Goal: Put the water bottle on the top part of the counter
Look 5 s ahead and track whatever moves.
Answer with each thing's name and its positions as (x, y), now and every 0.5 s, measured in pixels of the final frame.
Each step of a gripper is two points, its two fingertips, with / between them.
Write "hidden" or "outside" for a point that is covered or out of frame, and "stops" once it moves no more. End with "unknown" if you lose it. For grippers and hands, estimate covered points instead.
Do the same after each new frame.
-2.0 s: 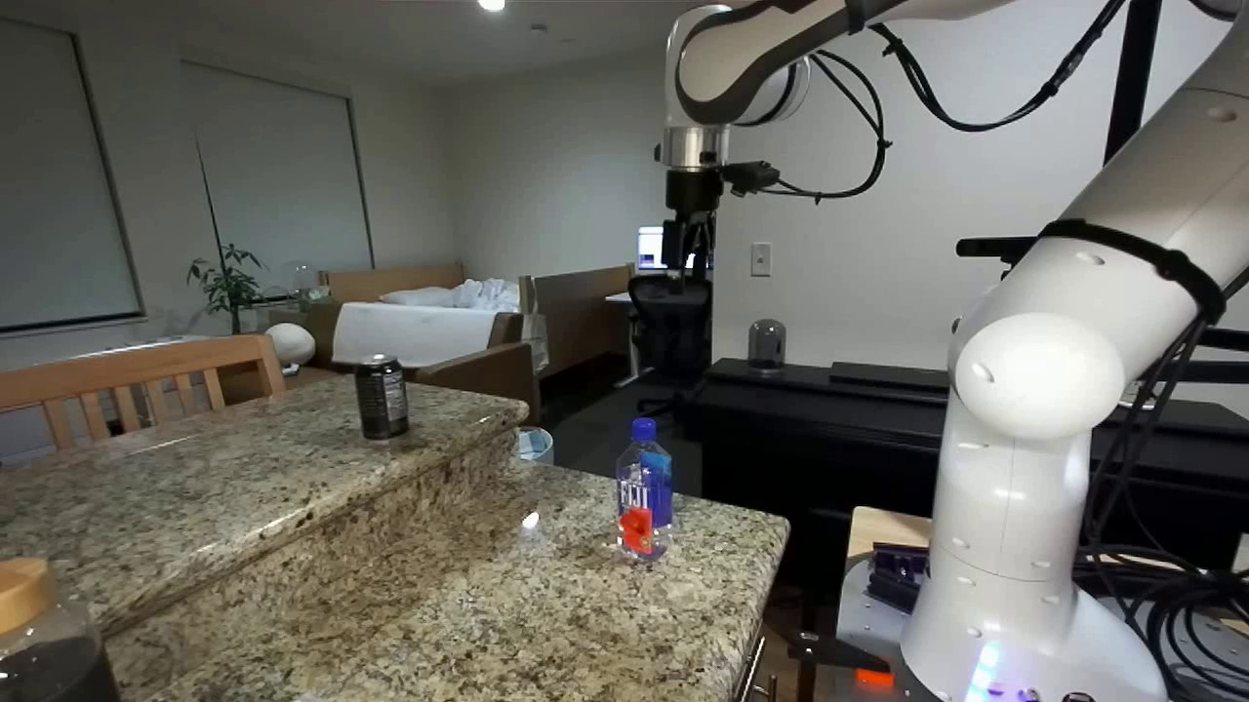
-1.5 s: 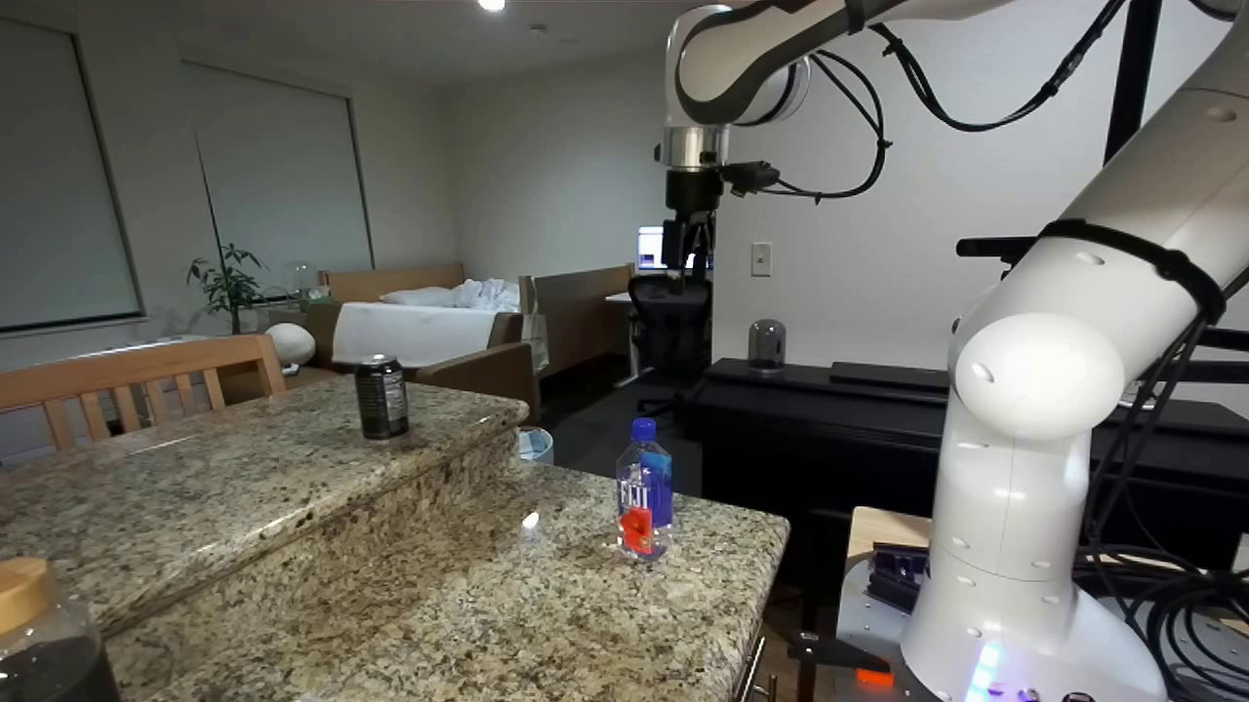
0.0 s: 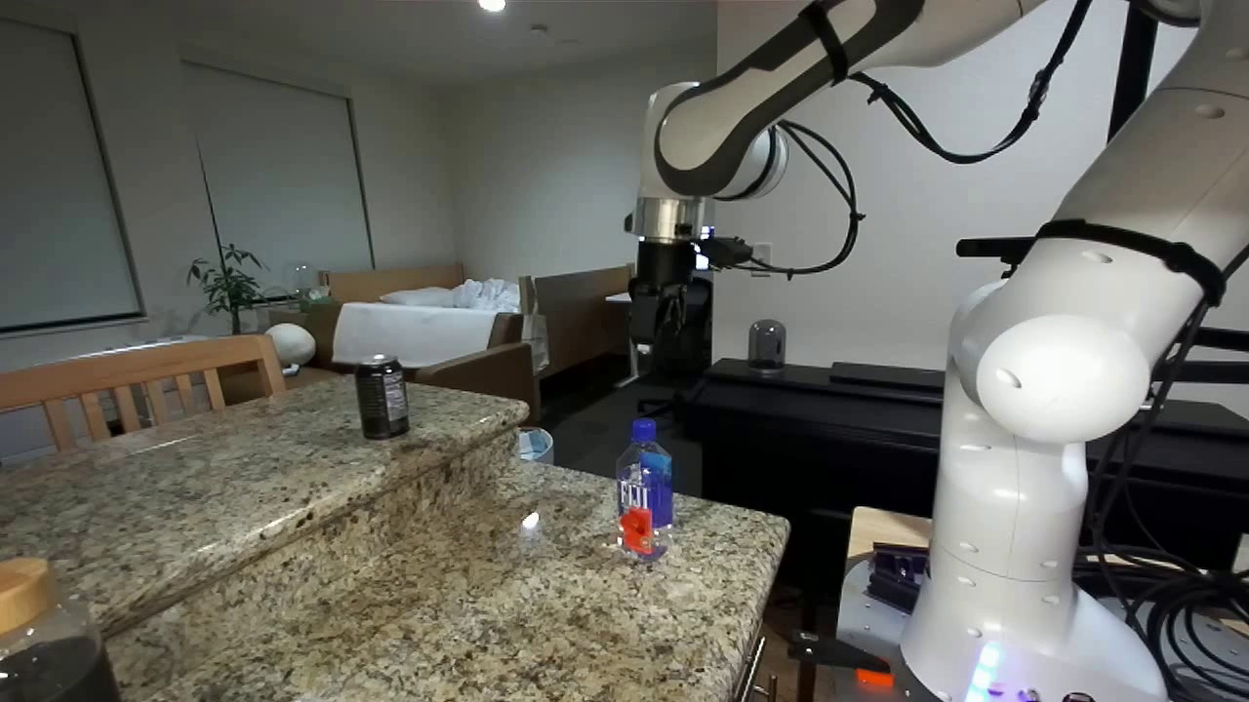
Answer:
gripper: (667, 357)/(646, 371) (639, 372)/(621, 391) (644, 391)/(628, 414) (643, 396)/(618, 420) (651, 410)/(624, 433) (662, 420)/(634, 443) (663, 443)/(641, 463) (655, 449)/(642, 461) (653, 449)/(640, 461) (645, 439)/(633, 451) (634, 413)/(624, 424)

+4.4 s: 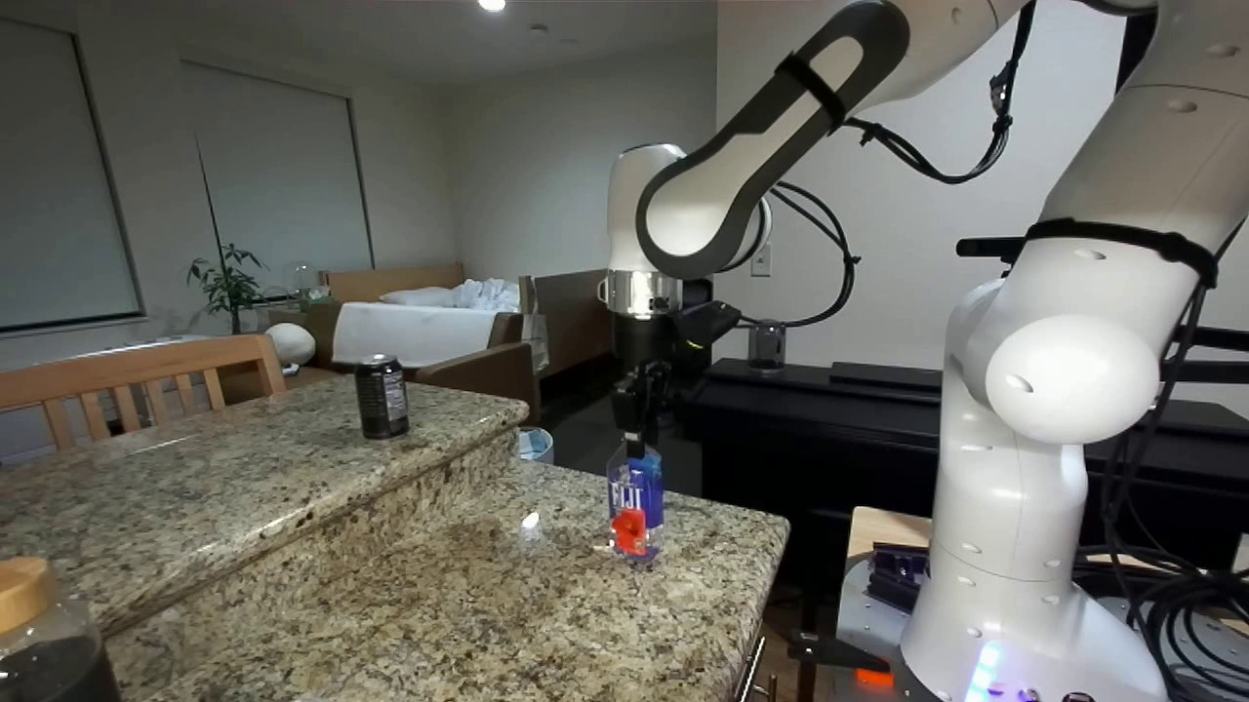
Fiji water bottle: (634, 495) (634, 495) (634, 495) (634, 495) (633, 495) (626, 488) (593, 451) (539, 427) (493, 424) (466, 434) (429, 432)
gripper: (648, 445)/(636, 457) (635, 415)/(624, 426) (644, 410)/(630, 425) (646, 418)/(634, 431) (645, 428)/(637, 436) (639, 422)/(632, 430) (604, 382)/(597, 389) (555, 353)/(547, 358) (475, 339)/(463, 343) (465, 347)/(453, 352) (437, 354)/(425, 359)

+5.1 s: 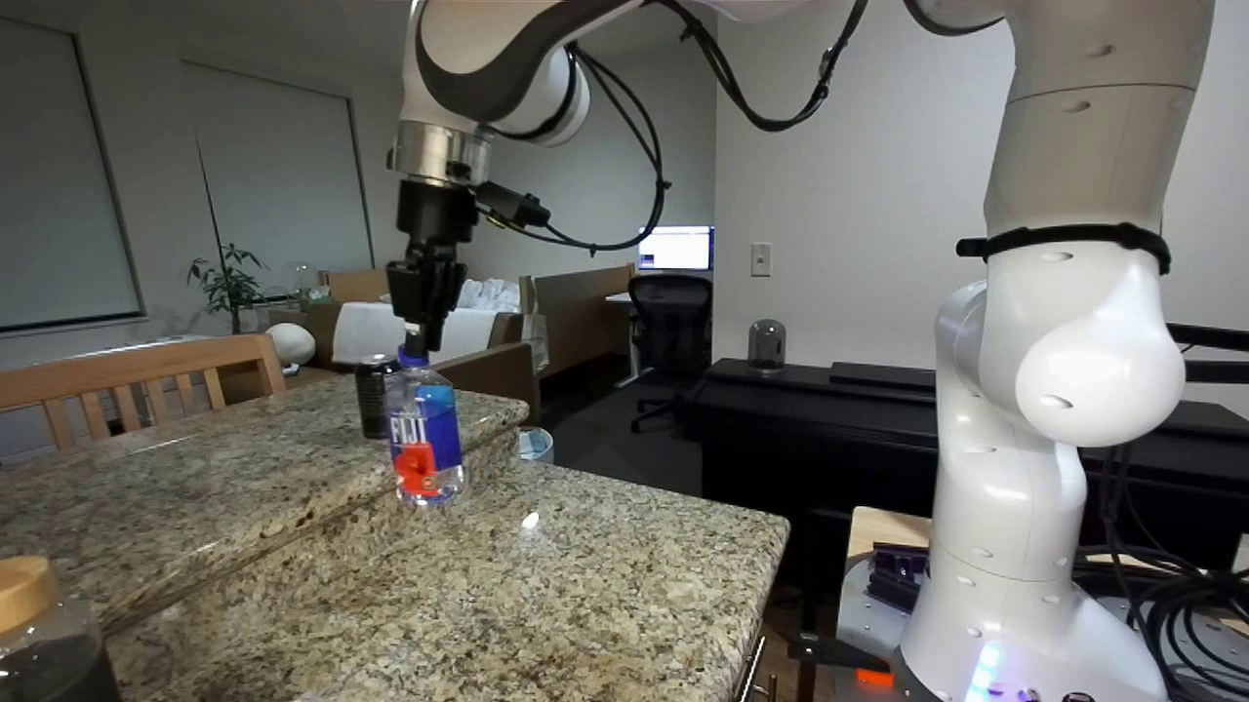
Fiji water bottle: (424, 431) (375, 390) (322, 369) (306, 383) (290, 398) (282, 405) (288, 416) stops
gripper: (430, 351)/(418, 356) (380, 315)/(367, 320) (329, 296)/(312, 301) (308, 323)/(289, 327) (292, 330)/(272, 333) (285, 327)/(265, 330) (290, 338)/(270, 342) (295, 326)/(254, 333) (305, 299)/(245, 305) (353, 259)/(301, 265) (422, 233)/(375, 238)

